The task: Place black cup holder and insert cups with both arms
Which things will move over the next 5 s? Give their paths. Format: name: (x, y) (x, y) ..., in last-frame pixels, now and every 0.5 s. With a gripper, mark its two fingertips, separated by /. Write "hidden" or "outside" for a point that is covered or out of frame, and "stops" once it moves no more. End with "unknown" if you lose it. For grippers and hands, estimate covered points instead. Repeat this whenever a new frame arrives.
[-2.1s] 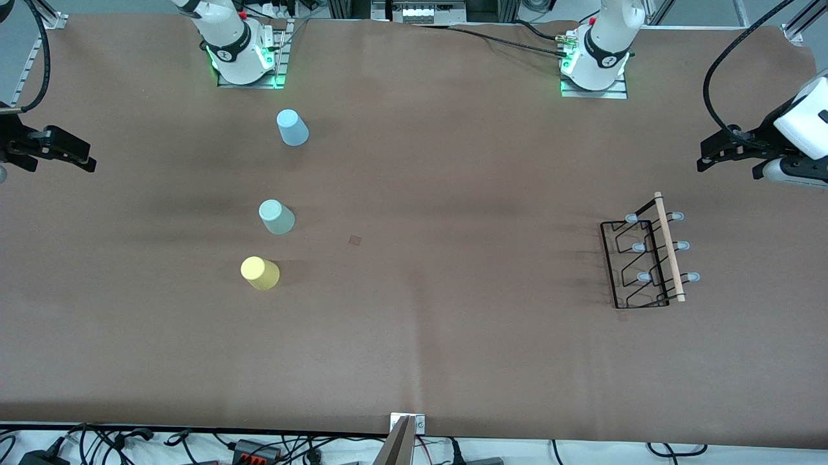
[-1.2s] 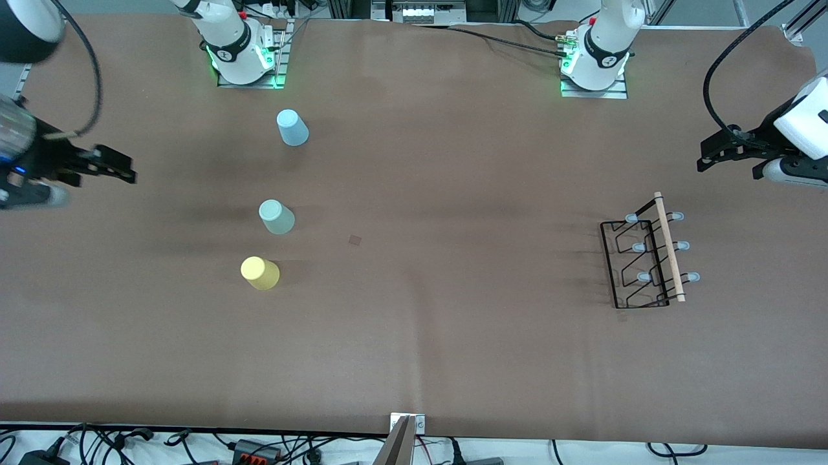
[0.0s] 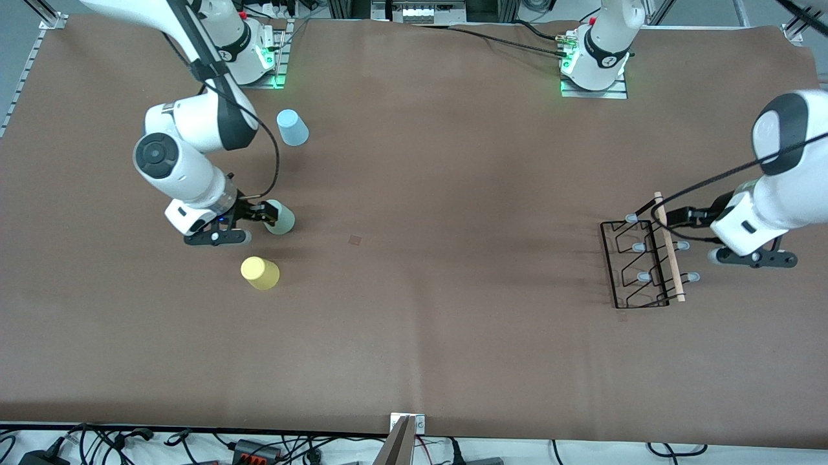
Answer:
black wire cup holder with wooden handle: (646, 257) (646, 257) (645, 257) (632, 242) (583, 227) (505, 217) (455, 223) (435, 215) stops
pale green cup: (277, 217) (277, 217) (277, 217) (277, 217) (277, 217) (276, 218) (272, 225) (240, 227) (234, 212) (281, 197) (386, 162)
robot's left gripper: (669, 225)/(713, 228) (650, 242)/(690, 245) (655, 248)/(671, 248) (657, 245)/(664, 245) (595, 217)/(602, 218) (509, 206)/(516, 207) (455, 206)/(462, 207) (433, 200)/(440, 201) (425, 205)/(457, 205) (499, 190)/(544, 194) (605, 199)/(656, 198)
robot's right gripper: (234, 225)/(270, 223) (244, 219)/(278, 217) (246, 216)/(280, 214) (252, 215)/(286, 214) (255, 215)/(288, 213) (257, 215)/(287, 213) (257, 221)/(281, 219) (221, 223)/(248, 220) (210, 207)/(239, 204) (270, 185)/(298, 189) (387, 142)/(412, 151)

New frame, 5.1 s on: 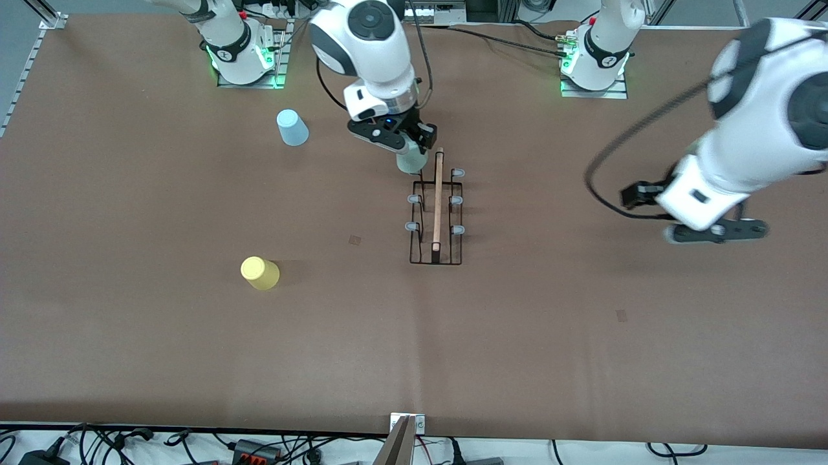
pale green cup: (410, 154) (412, 168) (414, 178) stops
yellow cup: (260, 273) (260, 273) (260, 273) (260, 273) (260, 273) (260, 273) (258, 272) (254, 271) (290, 250) (369, 220) (409, 218)
robot's left gripper: (627, 204)/(677, 201) (670, 199)/(720, 194) (668, 177)/(716, 174) (673, 176)/(722, 172) stops
robot's right gripper: (398, 142)/(422, 151) (401, 153)/(424, 162) (396, 157)/(429, 169) (264, 210)/(304, 212) (208, 262)/(246, 254) (228, 271)/(263, 263) (237, 274)/(271, 266) (244, 276)/(268, 271) (250, 252)/(278, 250) (364, 204)/(392, 209) (395, 211)/(422, 216)

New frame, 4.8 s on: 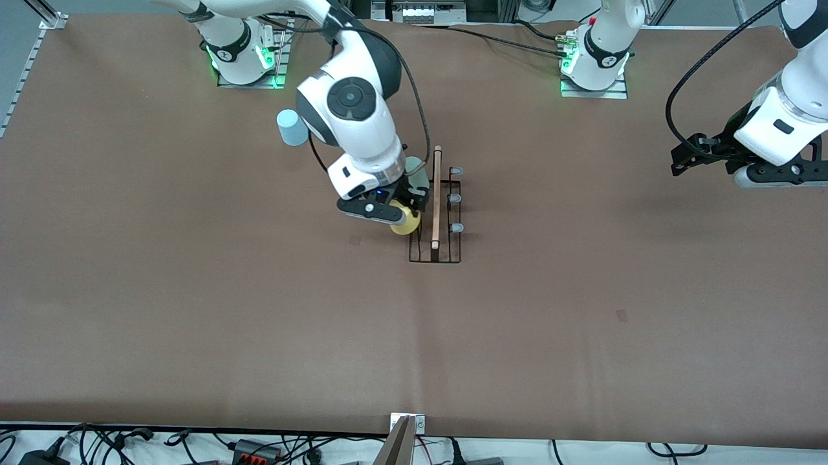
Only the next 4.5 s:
yellow cup: (404, 216) (414, 220) (414, 223) stops
robot's right gripper: (387, 209)/(414, 214) (399, 212)/(425, 217) (374, 218)/(412, 227) (163, 205)/(207, 219) (15, 156)/(66, 170) (35, 165)/(89, 170) (22, 175)/(75, 181) (19, 175)/(73, 181) (26, 176)/(79, 181) (27, 176)/(80, 181)

